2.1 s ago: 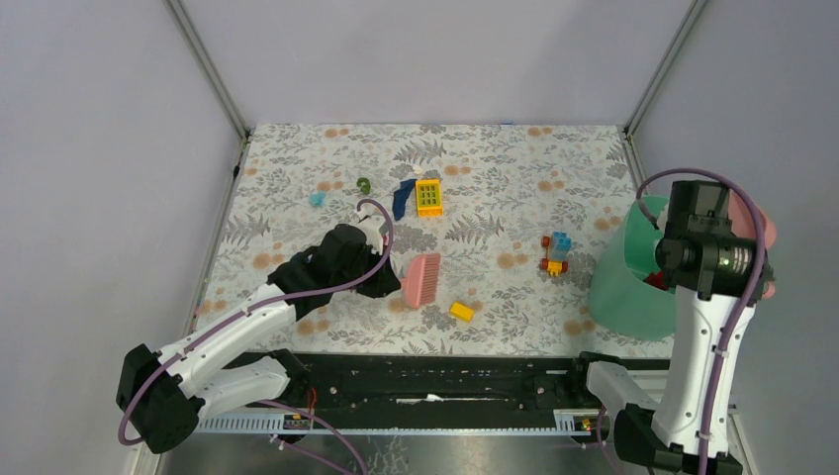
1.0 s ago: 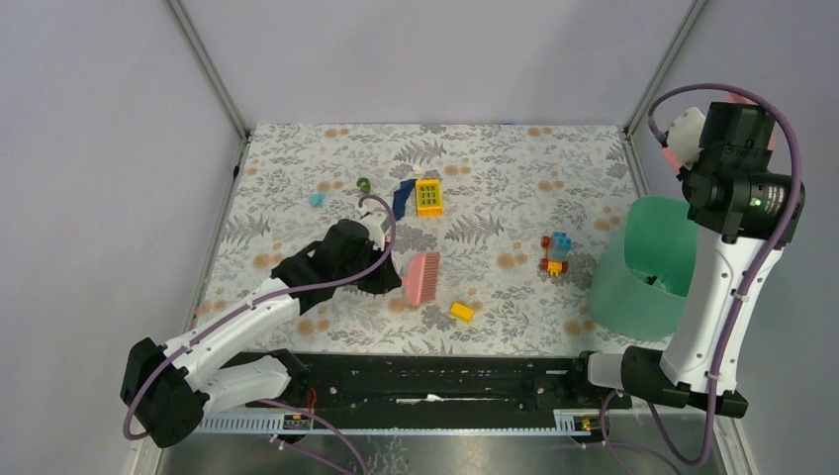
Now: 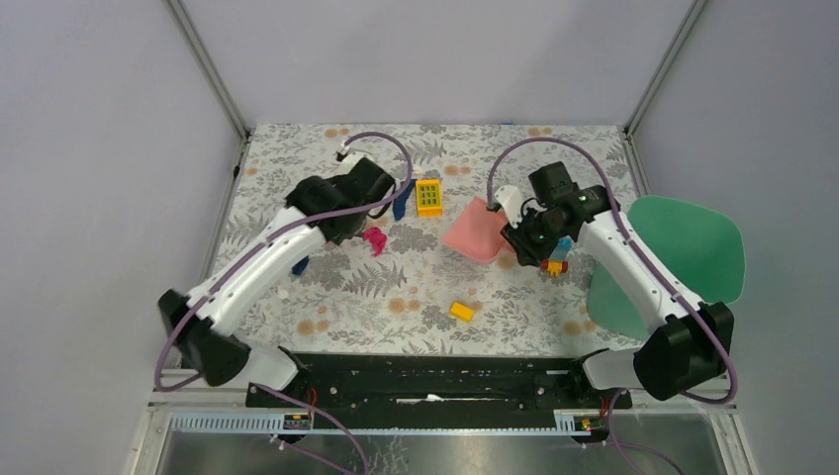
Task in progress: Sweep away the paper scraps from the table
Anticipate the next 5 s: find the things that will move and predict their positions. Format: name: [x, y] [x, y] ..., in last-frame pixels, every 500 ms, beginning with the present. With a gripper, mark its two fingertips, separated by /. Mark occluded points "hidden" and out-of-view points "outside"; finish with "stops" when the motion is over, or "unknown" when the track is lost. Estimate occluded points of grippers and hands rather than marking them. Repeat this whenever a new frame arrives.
pink hand brush: hidden hidden [317, 273] [373, 263] [327, 265] [301, 286] [371, 282] [417, 235] [372, 222] [386, 237] [431, 246]
pink dustpan: [478, 232] [442, 288] [443, 289] [448, 292] [438, 277] [435, 281] [456, 281] [465, 277] [469, 272] [464, 273] [457, 273]
magenta paper scrap: [375, 240] [375, 240] [375, 240] [385, 241] [384, 241] [384, 241] [384, 241] [384, 241] [386, 242] [403, 247] [447, 268]
small dark blue paper scrap: [299, 264] [299, 264] [332, 269] [407, 256] [409, 256] [409, 256] [409, 256] [431, 248] [433, 248] [433, 248] hidden
white paper scrap: [283, 293] hidden [300, 302] [314, 301] [315, 300] [321, 308] hidden [448, 283] [453, 278] [449, 280] [443, 281]
robot's left gripper: [334, 225]/[336, 225] [305, 248]/[307, 248] [332, 263]/[334, 264] [376, 250]/[379, 251] [335, 249]/[337, 250] [308, 278]/[310, 278] [369, 269]/[372, 269] [411, 230]/[414, 230] [375, 212]/[377, 213] [396, 228]/[398, 229] [428, 238]/[430, 239]
robot's right gripper: [520, 262]/[526, 254] [486, 306]/[489, 297] [489, 309]/[491, 299] [494, 314]/[497, 304] [486, 294]/[488, 284] [481, 294]/[483, 284] [502, 287]/[504, 277] [508, 285]/[511, 276] [514, 282]/[517, 273] [510, 285]/[513, 276] [505, 287]/[508, 279]

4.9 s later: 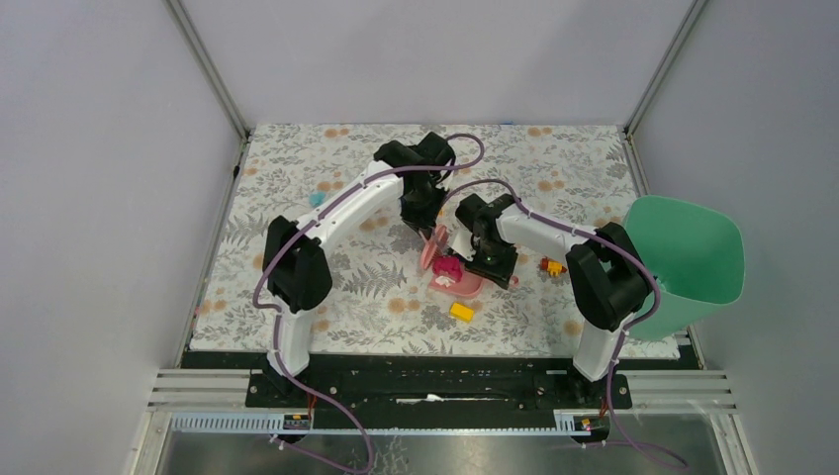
pink hand brush: [433, 247] [422, 240] hidden [317, 180] hidden [393, 244] [423, 258] [416, 239] [378, 230] [381, 239] [374, 237]
pink dustpan: [458, 273] [455, 273] [450, 273] [448, 274] [448, 277] [447, 279] [445, 278] [441, 277] [443, 268] [445, 256] [453, 250]
light blue paper scrap: [316, 199] [316, 199] hidden hidden [361, 218] [403, 247] [440, 274] [439, 269] [440, 262] [442, 247] [448, 242]
long dark blue paper scrap: hidden hidden [408, 199] [408, 199] [408, 202] hidden hidden [427, 232] stops
magenta paper scrap: [447, 268] [447, 270] [442, 272] [439, 273] [439, 275] [439, 278] [454, 283] [452, 282] [456, 275] [460, 262] [467, 256]
small dark blue paper scrap: hidden [454, 256] [451, 256] [448, 257] [448, 258] [448, 262] hidden hidden [450, 251] [451, 235] [457, 228]
white paper scrap: [443, 281] [443, 281] [438, 281] [435, 283] [435, 286] [435, 289] [441, 290] [438, 285] [440, 279] [442, 265] [449, 260]
robot's left gripper: [428, 237]/[429, 238] [415, 231]/[417, 231] [350, 189]/[352, 189] [325, 184]/[327, 185] [364, 200]/[365, 202] [400, 238]/[401, 239] [418, 252]/[420, 253] [405, 238]/[407, 239] [366, 229]/[368, 229] [369, 246]/[371, 246] [360, 248]/[362, 248]
robot's right gripper: [505, 287]/[508, 278] [501, 287]/[504, 278] [494, 288]/[497, 280] [492, 290]/[495, 282] [492, 292]/[496, 284] [492, 296]/[495, 287] [490, 296]/[493, 288] [487, 295]/[490, 287] [490, 290]/[494, 281] [496, 275]/[499, 266] [507, 270]/[511, 260]

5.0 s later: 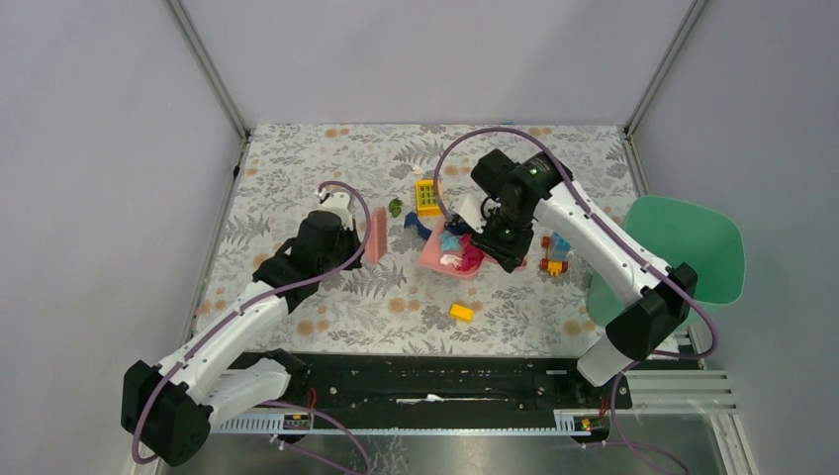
pink dustpan: [454, 249] [520, 178] [609, 176] [672, 196] [693, 235] [710, 250] [724, 239] [726, 227] [709, 99] [715, 48] [568, 66]
light blue paper scrap: [448, 241] [521, 171] [614, 168] [677, 188] [693, 228] [704, 253] hidden hidden hidden hidden hidden
magenta paper scrap: [468, 256] [534, 192] [619, 192] [679, 212] [703, 249] hidden hidden hidden hidden hidden hidden
small dark blue paper scrap: [458, 227] [537, 165] [634, 167] [694, 196] hidden hidden [644, 272] stops
white paper scrap: [450, 260] [513, 191] [601, 181] [663, 201] [682, 241] [697, 267] hidden hidden hidden hidden hidden
robot's right gripper: [508, 269]/[512, 260] [561, 225]/[569, 217] [640, 229]/[652, 223] [707, 251]/[722, 246] [756, 276]/[771, 267] [801, 286]/[811, 273] [820, 272]/[828, 257] [813, 264]/[821, 249] [779, 149]/[795, 135] [698, 110]/[719, 100] [572, 125]/[583, 121]

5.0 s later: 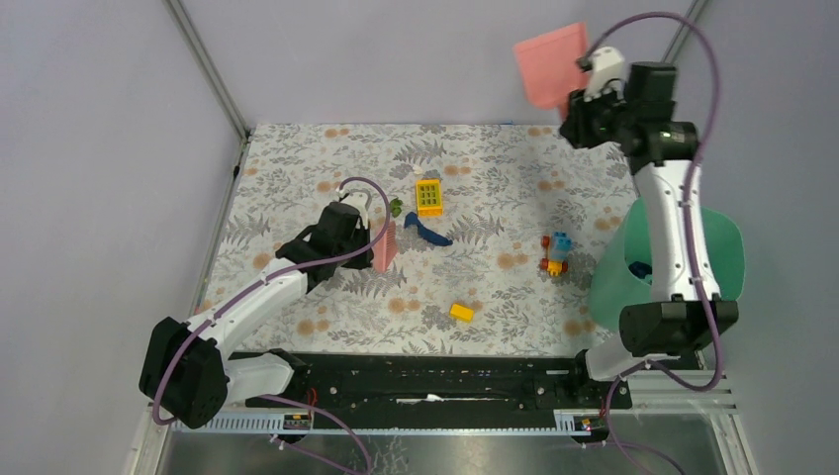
pink hand brush: [383, 247] [383, 246] [383, 245] [383, 244] [383, 241] [378, 224] [371, 184] hidden hidden [405, 152] [421, 146]
pink dustpan: [553, 68] [476, 188] [486, 273] [484, 274] [484, 269] [486, 253] [497, 272] [499, 277] stops
green paper scrap: [395, 206] [395, 206] [395, 206] [395, 206] [395, 206] [395, 206] [395, 206] [395, 206] hidden [410, 236] [410, 236]
long dark blue paper scrap: [426, 230] [426, 230] [426, 230] [426, 230] [426, 230] [426, 230] [426, 230] [432, 234] [444, 244] stops
robot's left gripper: [370, 255]/[372, 255] [369, 255]/[371, 255] [370, 254]/[371, 254] [369, 253]/[372, 253] [370, 252]/[372, 253] [365, 230]/[367, 230] [371, 164]/[373, 164] [383, 207]/[385, 209] [393, 216]/[394, 218] [398, 156]/[400, 156] [406, 147]/[408, 146]
robot's right gripper: [560, 130]/[571, 125] [517, 243]/[524, 236] [528, 299]/[533, 292] [524, 309]/[536, 291] [526, 308]/[533, 298] [534, 283]/[540, 274] [548, 300]/[554, 291] stops

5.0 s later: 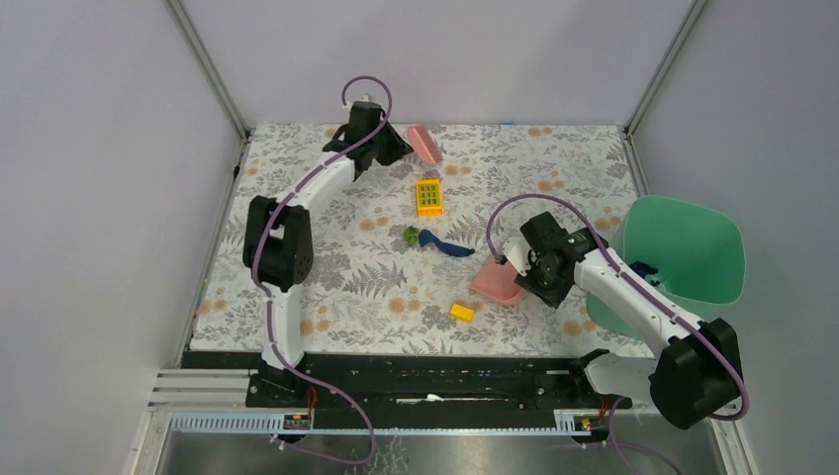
pink hand brush: [422, 146] [405, 170] [373, 196] [354, 221] [334, 214] hidden [378, 245] [411, 260] [436, 251] [444, 237] [454, 235]
pink dustpan: [499, 279] [501, 285] [499, 280] [498, 272] [501, 274] [499, 278] [493, 272] [485, 272] [481, 274] [488, 276] [494, 277]
green paper scrap: [410, 236] [410, 236] [410, 236] [410, 236] [410, 236] [411, 236] [412, 237] [461, 247] [459, 244] [458, 241] [463, 249]
long dark blue paper scrap: [446, 244] [446, 244] [446, 244] [446, 244] [446, 244] [446, 244] [448, 245] [469, 254] [482, 260] [484, 259] [490, 262]
tiny white paper scrap: [418, 169] hidden hidden hidden [357, 217] hidden hidden [442, 269] [445, 274] stops
robot's left gripper: [408, 150]/[410, 149] [389, 174]/[391, 173] [350, 202]/[351, 200] [344, 222]/[345, 221] [331, 203]/[333, 203] [365, 211]/[366, 212] [392, 245]/[393, 246] [430, 255]/[432, 257] [438, 257]/[440, 258] [452, 205]/[454, 206] [455, 228]/[456, 229]
robot's right gripper: [549, 303]/[554, 295] [549, 309]/[555, 300] [549, 307]/[554, 298] [546, 290]/[551, 281] [552, 293]/[556, 283] [550, 294]/[554, 285] [543, 286]/[546, 277] [532, 286]/[535, 277] [531, 287]/[534, 278] [545, 292]/[548, 282] [549, 299]/[553, 290]

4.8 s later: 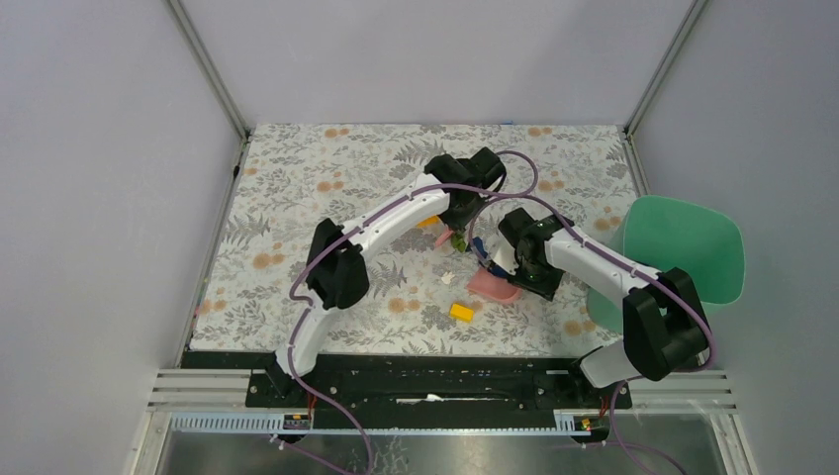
pink hand brush: [447, 234] [468, 238] [450, 223] [405, 251] [447, 259] [471, 254] [468, 236] [433, 238] [398, 239] [375, 241] [383, 247]
pink dustpan: [497, 279] [488, 273] [487, 275] [495, 289] [488, 286] [483, 284] [480, 272] [490, 238] [499, 204] [519, 179] [593, 174]
green paper scrap: [458, 241] [475, 266] [479, 281] [480, 297] [473, 294] [470, 290] [468, 279] [477, 246] [487, 214] [506, 192] [568, 192]
long dark blue paper scrap: [489, 260] [491, 267] [491, 273] [492, 288] [490, 286] [486, 285] [484, 275] [496, 247] [508, 219] [528, 199] [584, 198]
robot's left gripper: [450, 225]/[451, 227] [471, 235]/[472, 236] [443, 213]/[445, 214] [402, 243]/[404, 244] [445, 253]/[447, 254] [460, 246]/[461, 246] [458, 224]/[460, 224] [410, 194]/[413, 195] [360, 250]/[363, 250] [361, 258]/[363, 258] [367, 263]/[369, 263]
robot's right gripper: [550, 299]/[554, 289] [539, 296]/[543, 287] [540, 295]/[544, 286] [550, 305]/[553, 295] [540, 299]/[543, 289] [533, 305]/[537, 296] [527, 302]/[532, 293] [525, 284]/[530, 275] [540, 267]/[547, 258] [567, 236]/[576, 227] [630, 237]/[643, 229]

